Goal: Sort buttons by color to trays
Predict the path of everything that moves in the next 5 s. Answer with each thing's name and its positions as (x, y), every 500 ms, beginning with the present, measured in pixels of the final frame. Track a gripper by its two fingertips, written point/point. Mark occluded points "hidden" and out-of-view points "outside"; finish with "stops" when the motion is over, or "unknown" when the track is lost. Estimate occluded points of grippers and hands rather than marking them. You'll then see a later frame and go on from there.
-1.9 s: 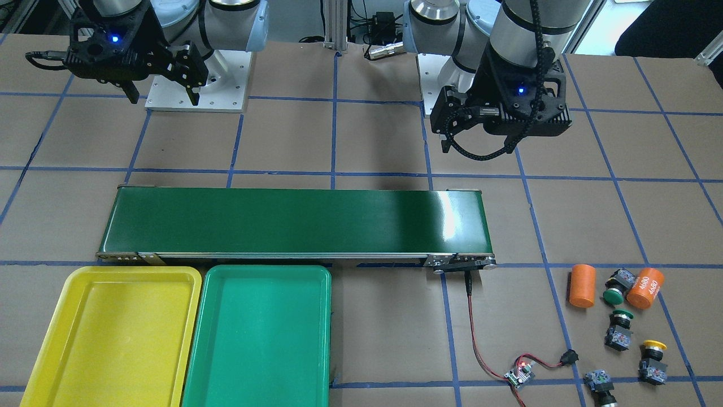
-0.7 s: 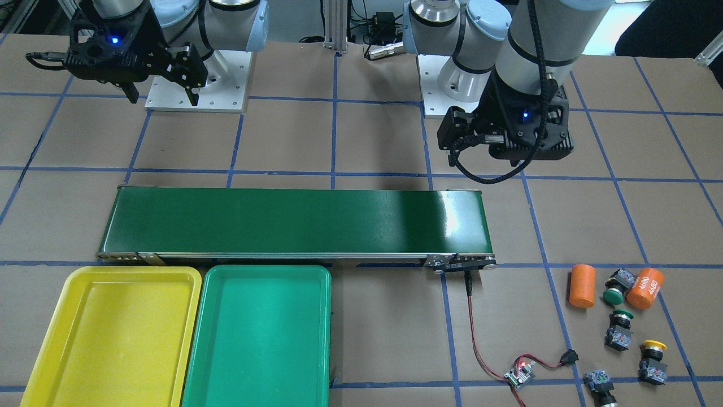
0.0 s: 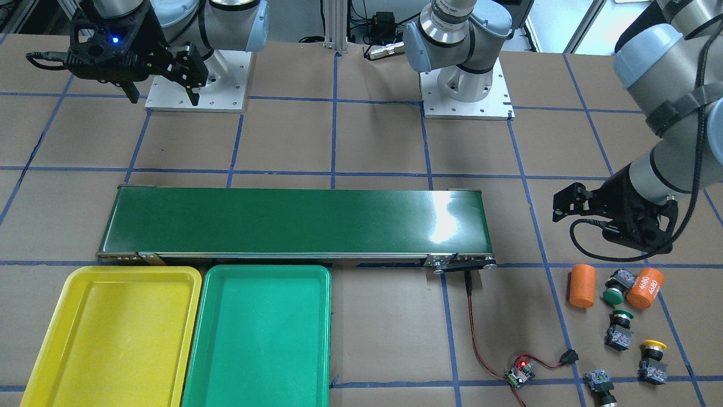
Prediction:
plain orange cylinder: (582, 285) (582, 285) (582, 285) (547, 269) (502, 248) (459, 228) (452, 225) (446, 222) (438, 220) (428, 219) (419, 217)
robot's left gripper: (599, 232)/(553, 219) (606, 270)/(565, 255) (602, 297)/(562, 280) (582, 298)/(556, 287) (541, 267)/(520, 258) (464, 238)/(451, 219) (447, 225)/(440, 205) (452, 233)/(440, 200) (500, 228)/(477, 190) (582, 285)/(545, 252) (605, 334)/(563, 321)

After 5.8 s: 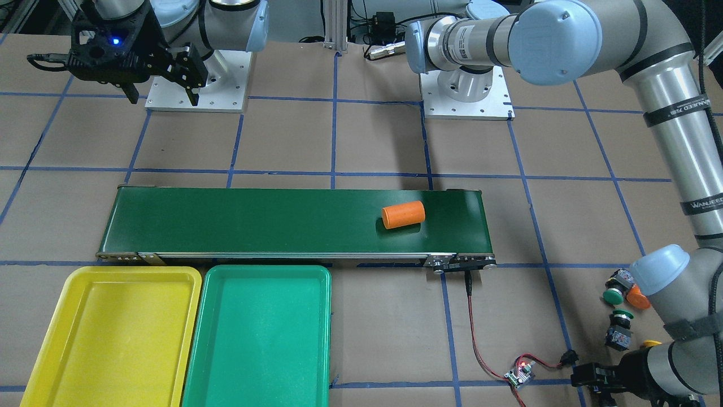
plain orange cylinder: (403, 215) (395, 214) (386, 214) (377, 214) (367, 214) (359, 214) (352, 214) (343, 214) (333, 214) (323, 214) (314, 214)
yellow-capped push button: (601, 390) (571, 356) (541, 323) (506, 283) (468, 236) (452, 228) (440, 227) (430, 226) (420, 225) (410, 225) (401, 225)
green-capped push button: (619, 330) (619, 330) (619, 330) (619, 330) (619, 330) (619, 330) (619, 330) (619, 330) (619, 330) (614, 322) (606, 311)
robot's left gripper: (611, 388)/(573, 381) (598, 388)/(579, 384) (568, 341)/(548, 336) (506, 243)/(487, 239) (472, 219)/(454, 219) (461, 215)/(440, 215) (492, 209)/(450, 205) (588, 246)/(544, 234) (641, 305)/(595, 288) (641, 340)/(598, 321) (619, 337)/(589, 323)

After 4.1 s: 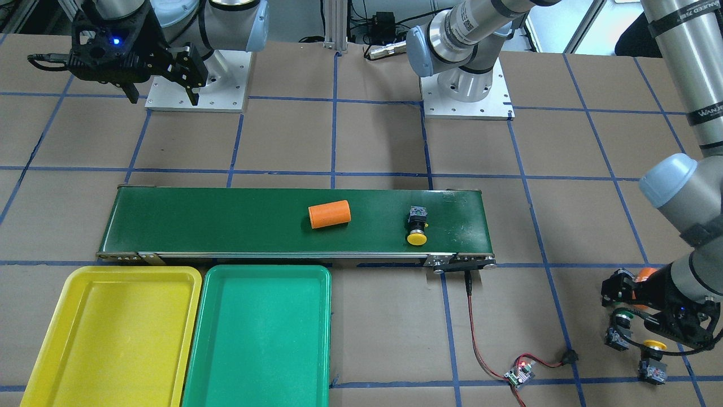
plain orange cylinder: (330, 214) (320, 214) (311, 214) (301, 214) (291, 214) (281, 214) (271, 214) (261, 214) (251, 214) (242, 214) (233, 214)
yellow-capped push button: (417, 225) (408, 225) (399, 225) (390, 225) (380, 225) (370, 225) (361, 225) (351, 225) (341, 225) (331, 225) (324, 225)
green-capped push button: (619, 330) (611, 319) (604, 307) (586, 293) (535, 269) (484, 244) (441, 225) (430, 223) (419, 222) (409, 220) (402, 220)
robot's left gripper: (648, 319)/(603, 301) (630, 341)/(590, 322) (613, 332)/(592, 322) (583, 291)/(567, 283) (519, 233)/(501, 229) (459, 219)/(442, 217) (459, 224)/(427, 222) (518, 228)/(477, 221) (624, 264)/(584, 245) (667, 292)/(630, 268) (658, 297)/(629, 277)
robot's right gripper: (193, 103)/(137, 100) (192, 102)/(137, 100) (192, 103)/(137, 100) (192, 103)/(137, 100) (192, 103)/(136, 100) (192, 103)/(136, 100) (192, 103)/(136, 100) (191, 104)/(136, 102) (185, 122)/(129, 118) (191, 141)/(137, 139) (189, 161)/(136, 158)

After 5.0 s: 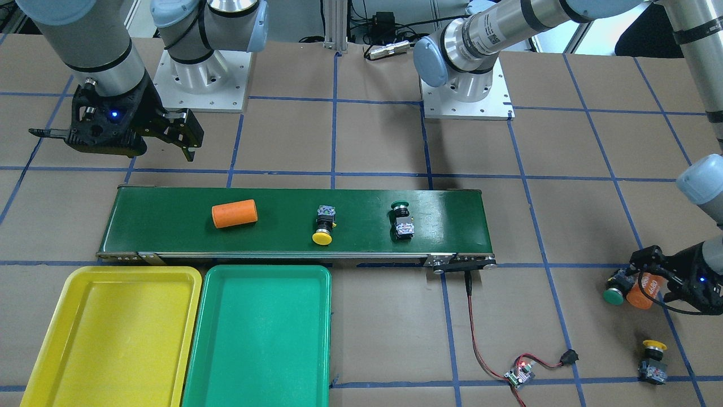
plain orange cylinder: (234, 214) (224, 214) (215, 214) (202, 214) (190, 214) (182, 214) (170, 213) (159, 213) (152, 213) (144, 212) (135, 211)
yellow-capped push button: (324, 225) (315, 225) (305, 225) (292, 225) (280, 225) (272, 225) (261, 226) (251, 227) (196, 252) (138, 286) (93, 324)
green-capped push button: (402, 220) (393, 220) (383, 220) (371, 220) (359, 220) (352, 220) (341, 220) (331, 219) (323, 219) (316, 219) (307, 219)
orange cylinder with white print: (645, 287) (646, 277) (641, 266) (553, 239) (474, 215) (453, 210) (435, 208) (418, 206) (411, 211) (405, 214) (396, 213)
robot's left gripper: (659, 298)/(628, 277) (654, 286)/(634, 271) (632, 259)/(611, 245) (546, 224)/(523, 219) (482, 208)/(458, 202) (459, 217)/(445, 198) (445, 225)/(436, 202) (484, 227)/(461, 190) (614, 243)/(578, 211) (650, 272)/(610, 253) (644, 289)/(606, 273)
robot's right gripper: (189, 161)/(135, 157) (193, 164)/(140, 161) (206, 174)/(157, 168) (251, 190)/(206, 184) (277, 202)/(235, 196) (283, 208)/(242, 202) (282, 213)/(246, 207) (269, 213)/(251, 210) (216, 238)/(196, 234) (131, 295)/(110, 292) (108, 307)/(86, 305)

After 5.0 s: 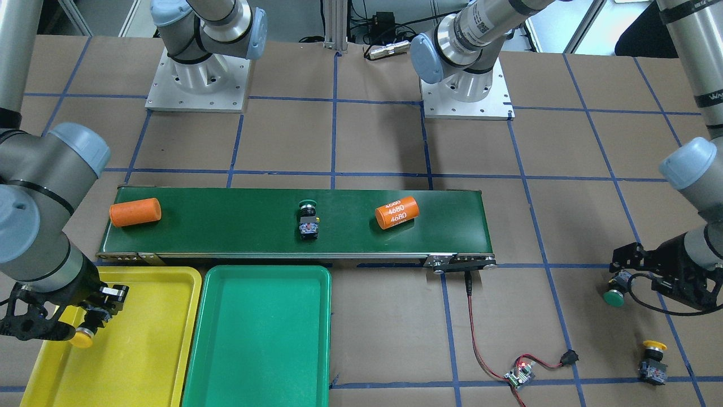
plain orange cylinder: (136, 211) (125, 211) (115, 211) (94, 223) (69, 238) (58, 240) (56, 234) stops
yellow-capped push button: (93, 324) (100, 318) (108, 311) stops
green-capped push button: (307, 219) (298, 219) (289, 219) (278, 219) (268, 219) (258, 221) (250, 223) (242, 240) (237, 282) (232, 325) (232, 330)
orange cylinder with white print: (396, 213) (387, 213) (378, 214) (368, 214) (359, 214) (350, 214) (341, 214) (331, 214) (320, 214) (309, 214) (299, 214)
green-capped push button: (618, 287) (604, 276) (590, 266) (531, 244) (459, 220) (423, 212) (412, 215) (402, 217) (391, 217) (380, 217) (370, 217)
yellow-capped push button: (653, 362) (653, 362) (653, 362) (653, 362) (653, 362) (653, 362) (653, 362) (653, 362) (653, 362) (653, 362) (626, 330)
robot's left gripper: (645, 289)/(607, 273) (624, 280)/(605, 273) (578, 250)/(561, 244) (491, 211)/(474, 210) (437, 199)/(420, 201) (444, 199)/(414, 202) (538, 224)/(495, 224) (644, 311)/(598, 307) (686, 348)/(639, 336) (681, 365)/(636, 347) (670, 372)/(633, 355)
robot's right gripper: (108, 307)/(86, 305) (115, 302)/(74, 297) (146, 255)/(93, 250) (220, 215)/(170, 213) (259, 213)/(215, 213) (268, 220)/(225, 220) (261, 221)/(232, 221) (244, 234)/(225, 233) (231, 285)/(210, 285) (236, 322)/(214, 321) (237, 300)/(188, 297)

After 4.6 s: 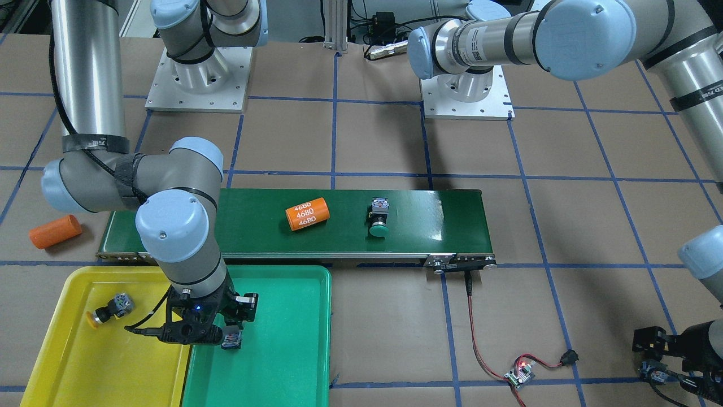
orange cylinder with white print: (307, 214) (298, 214) (288, 214) (279, 214) (268, 214) (257, 214) (247, 214) (236, 214) (227, 214) (217, 214) (207, 214)
green-capped push button: (378, 217) (369, 217) (360, 217) (350, 217) (340, 217) (330, 217) (320, 217) (310, 217) (300, 217) (291, 217) (281, 219)
yellow-capped push button: (653, 362) (623, 325) (592, 289) (556, 256) (501, 236) (447, 217) (437, 218) (426, 218) (417, 218) (408, 218) (399, 218)
robot's left gripper: (681, 366)/(636, 348) (666, 371)/(634, 356) (628, 335)/(611, 327) (547, 248)/(532, 243) (486, 210)/(469, 209) (453, 217)/(436, 216) (471, 219)/(433, 216) (494, 186)/(446, 180) (489, 166)/(436, 161) (487, 162)/(435, 158) (509, 156)/(456, 154)
robot's right gripper: (238, 322)/(211, 321) (234, 293)/(184, 290) (209, 212)/(156, 206) (210, 197)/(158, 191) (212, 200)/(161, 194) (212, 200)/(161, 194) (214, 198)/(163, 191) (218, 195)/(169, 189) (238, 201)/(191, 198) (264, 205)/(221, 202) (291, 216)/(250, 212)

